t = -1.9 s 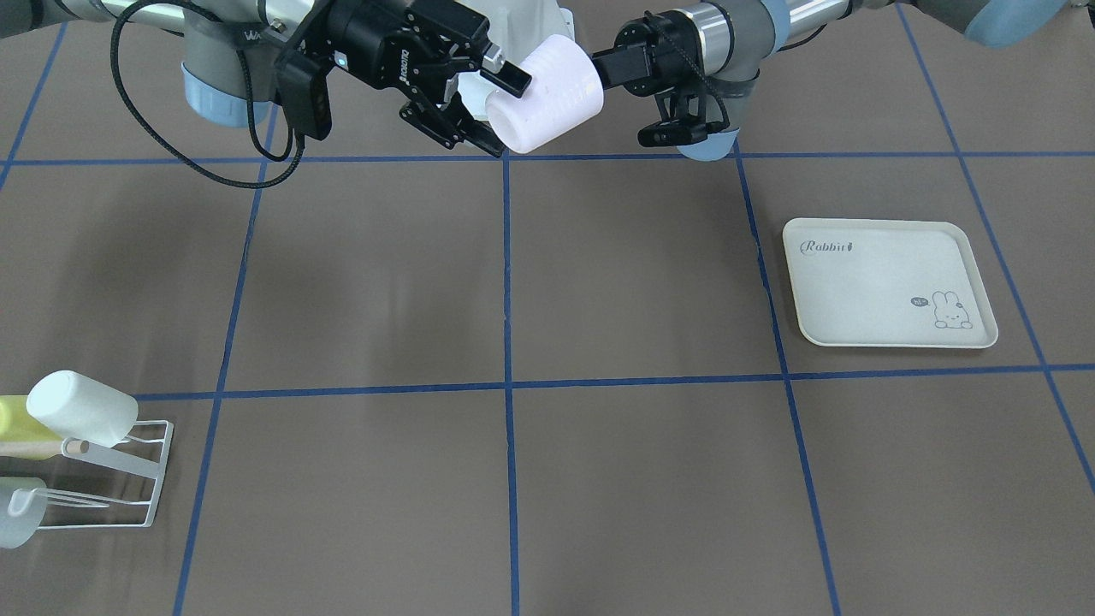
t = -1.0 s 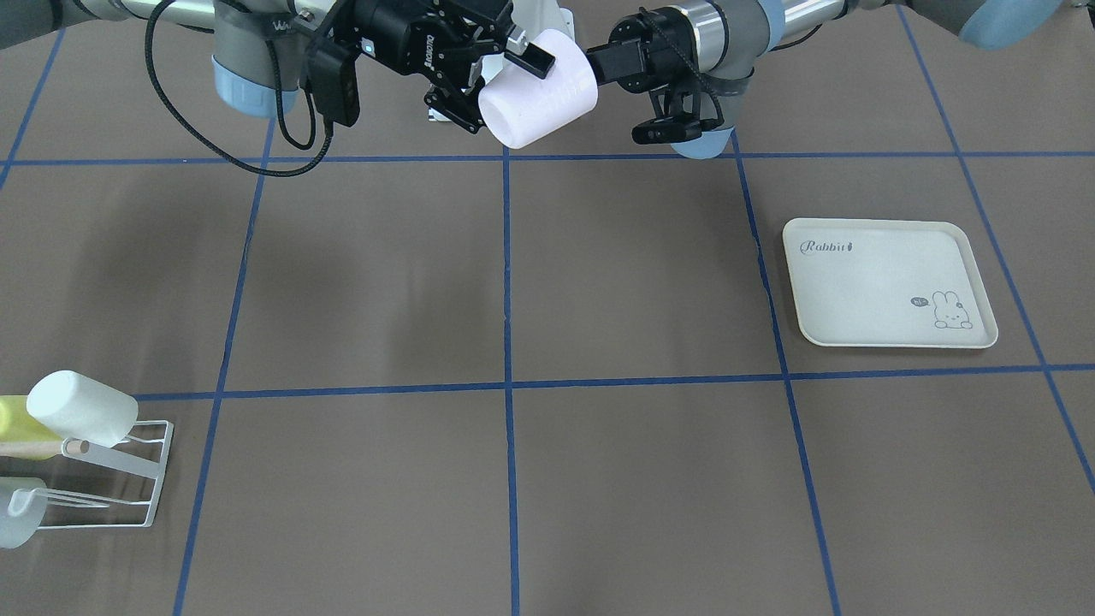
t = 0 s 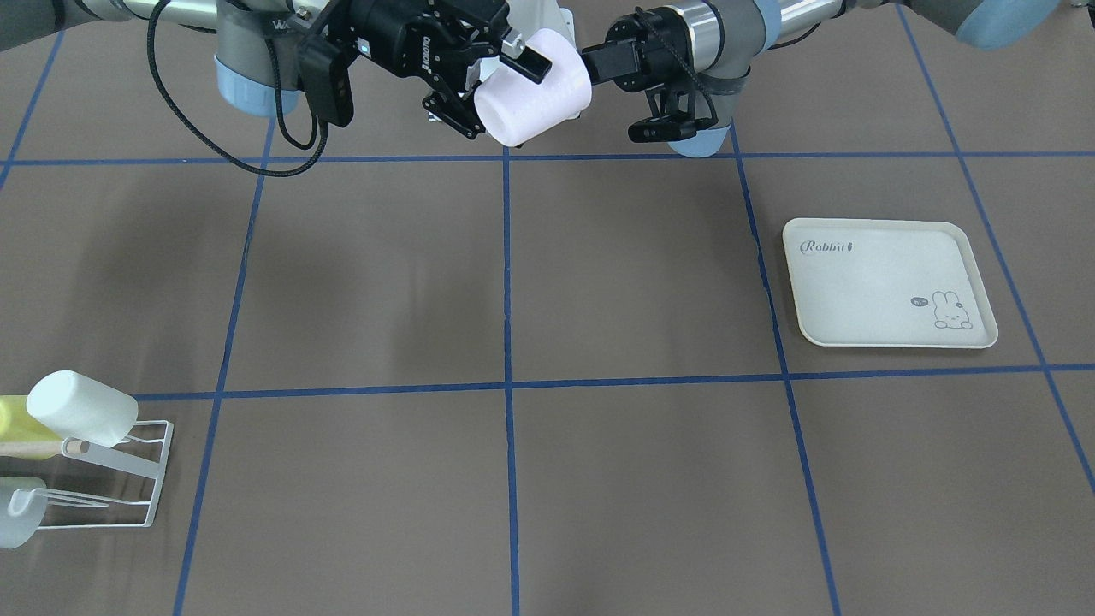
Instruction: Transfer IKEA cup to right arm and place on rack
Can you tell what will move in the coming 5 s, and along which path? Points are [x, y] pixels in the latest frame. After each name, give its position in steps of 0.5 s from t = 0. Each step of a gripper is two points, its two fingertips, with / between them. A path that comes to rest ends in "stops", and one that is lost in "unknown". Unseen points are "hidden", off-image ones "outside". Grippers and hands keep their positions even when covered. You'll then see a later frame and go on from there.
pale pink cup: [534, 87] [532, 86] [530, 84] [522, 87] [456, 136] [390, 185] [206, 296] [70, 376] [2, 432] [3, 466] [5, 501]
robot's left gripper: [522, 84]/[523, 84] [520, 82]/[521, 82] [515, 83]/[517, 83] [507, 88]/[534, 77] [512, 88]/[557, 66] [537, 86]/[583, 63] [585, 112]/[625, 83] [634, 145]/[654, 109] [686, 145]/[687, 108] [724, 143]/[724, 108] [727, 142]/[726, 107]
robot's right gripper: [550, 81]/[530, 142] [549, 90]/[530, 149] [553, 95]/[535, 147] [555, 98]/[540, 143] [528, 116]/[515, 163] [416, 201]/[409, 245] [207, 327]/[188, 357] [21, 432]/outside outside outside outside

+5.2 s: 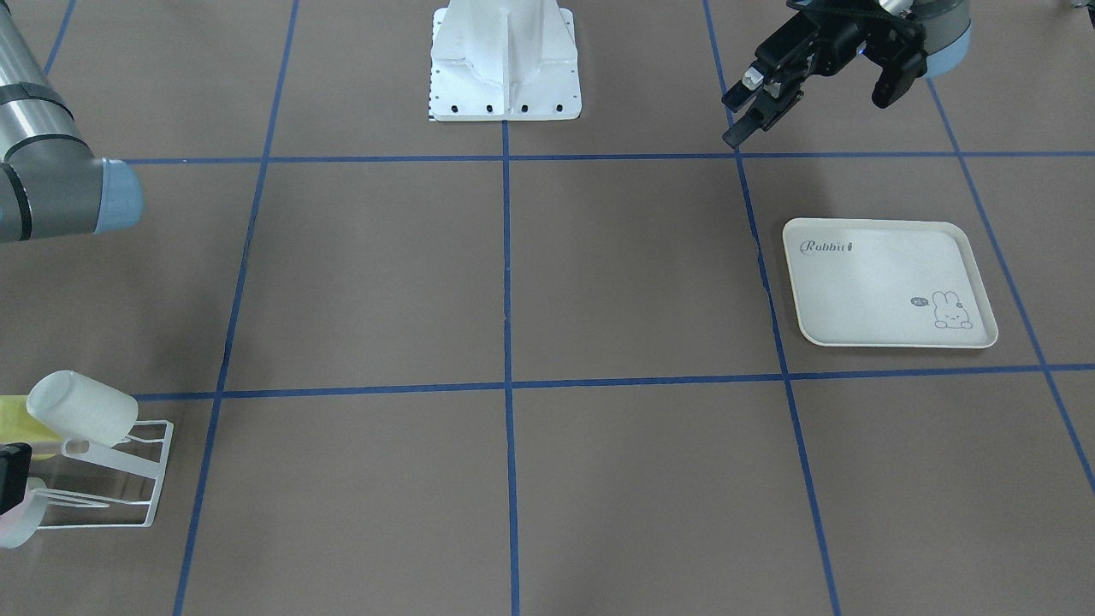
pale pink cup: [5, 515] [6, 513] [11, 510] [29, 509] [55, 516] stops
robot's left gripper: [728, 142]/[727, 107] [732, 143]/[731, 109] [732, 144]/[731, 110] [732, 144]/[731, 111] [731, 144]/[731, 110] [737, 144]/[735, 110] [819, 152]/[805, 116] [934, 171]/[896, 141] [999, 203]/[941, 185] [1075, 219]/[1005, 203] outside/[1048, 210]
robot's right gripper: outside outside [4, 537]/outside [24, 532]/outside [41, 527]/outside [5, 535]/outside outside outside outside outside outside

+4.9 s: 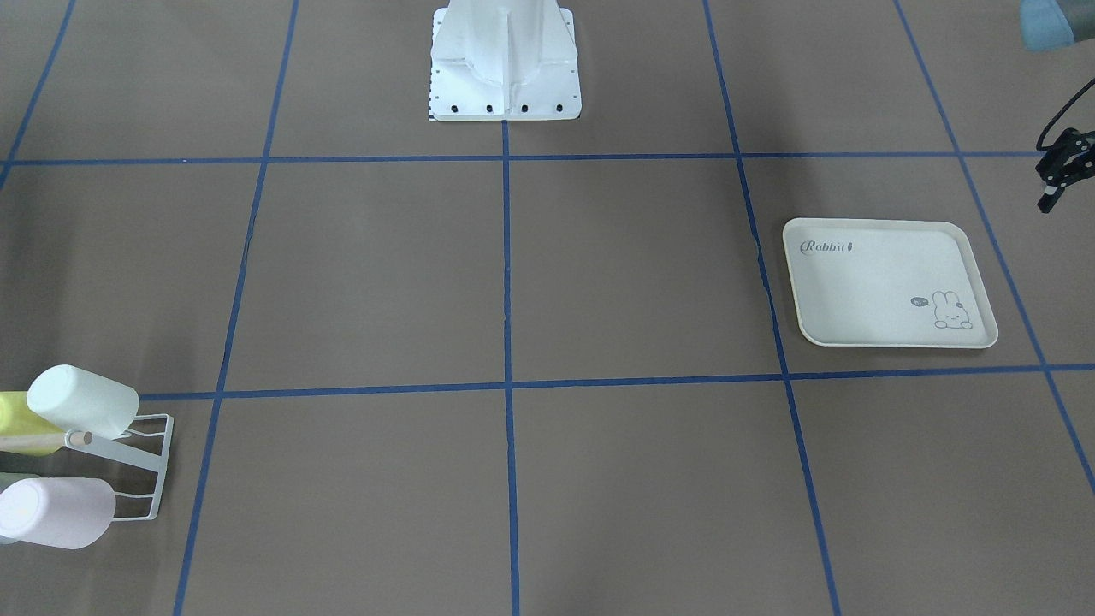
robot's left gripper: outside/[1045, 208] outside/[1054, 215] outside/[1054, 223] outside/[1075, 207] outside outside stops

